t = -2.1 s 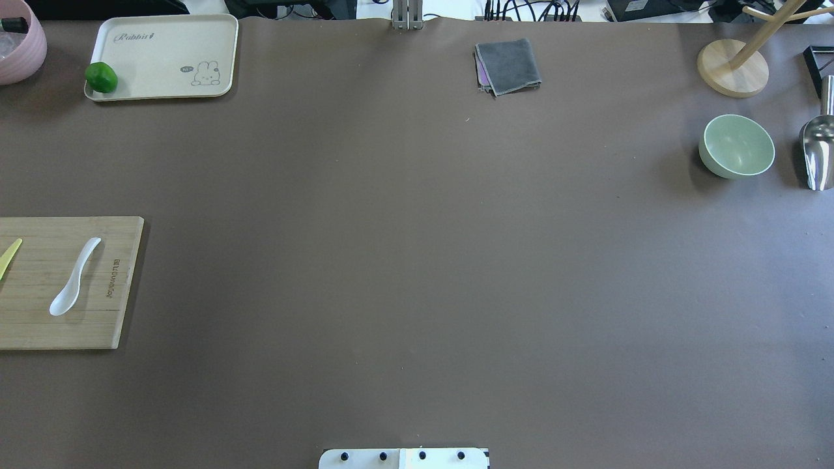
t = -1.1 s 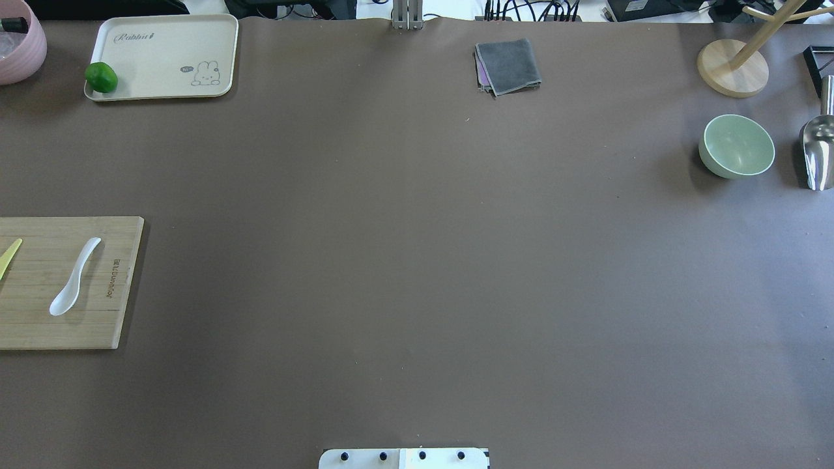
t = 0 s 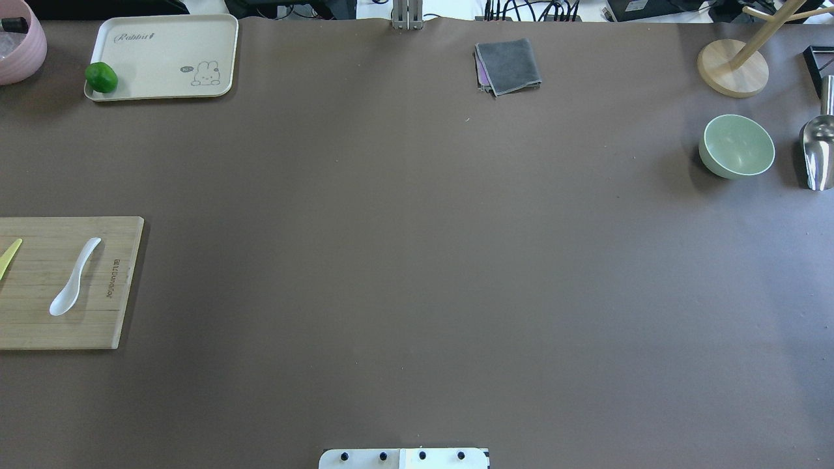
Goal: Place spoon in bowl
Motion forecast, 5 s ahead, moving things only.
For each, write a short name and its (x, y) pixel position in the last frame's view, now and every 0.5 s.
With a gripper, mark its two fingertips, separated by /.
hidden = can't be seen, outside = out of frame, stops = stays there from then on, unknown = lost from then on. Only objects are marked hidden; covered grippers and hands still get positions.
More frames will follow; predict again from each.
light green bowl: (736, 146) (736, 146) (736, 146) (736, 146) (736, 146) (736, 146) (736, 146) (736, 146) (734, 145) (731, 153) (647, 183)
robot's right gripper: outside outside outside outside (789, 147)/(826, 156) (759, 149)/(791, 157) (745, 153)/(776, 161) (742, 159)/(772, 166) (751, 166)/(761, 169) (745, 159)/(748, 160) (640, 171)/(642, 172)

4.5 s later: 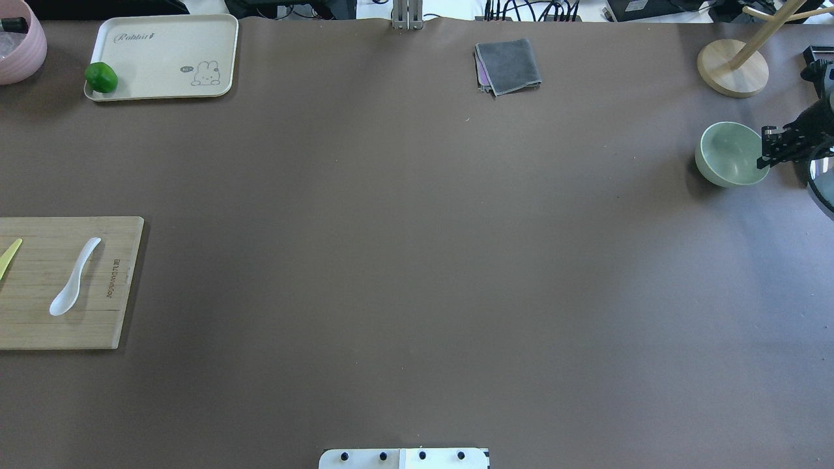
light green bowl: (731, 154) (641, 185) (551, 216) (461, 247) (438, 271) (417, 296) (405, 306) stops
white soup spoon: (74, 279) (74, 279) (74, 279) (74, 279) (74, 279) (74, 279) (78, 279) (99, 270) (204, 257) (330, 276) (389, 301)
robot's left gripper: outside outside outside/(48, 240) (31, 245)/(78, 253) (54, 254)/(95, 262) (71, 261)/(100, 268) (85, 264)/(95, 266) (102, 254)/(110, 255) (210, 231)/(218, 231) (344, 262)/(352, 262) (388, 280)/(397, 280)
robot's right gripper: (742, 157)/(744, 158) (631, 175)/(633, 176) (522, 240)/(524, 242) (468, 287)/(470, 288) (450, 312)/(452, 313) (442, 320)/(445, 321) (436, 324)/(439, 325) (428, 311)/(451, 322) (497, 266)/(548, 291) (598, 237)/(651, 254) (646, 228)/(700, 242)

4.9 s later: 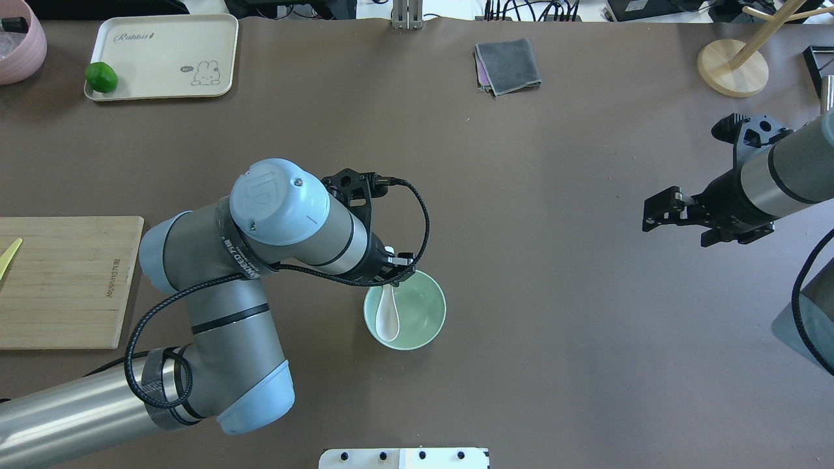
white soup spoon: (388, 301) (396, 297) (403, 294) stops
robot's left gripper: (387, 280)/(395, 280) (397, 278)/(405, 278) (385, 277)/(416, 277) (361, 268)/(405, 268) (276, 224)/(323, 235) (137, 174)/(178, 196) outside outside outside outside outside
robot's right gripper: (644, 228)/(698, 242) (670, 231)/(725, 243) (696, 233)/(751, 243) (703, 231)/(758, 240) (753, 213)/(807, 217) (831, 201)/outside outside outside outside outside outside

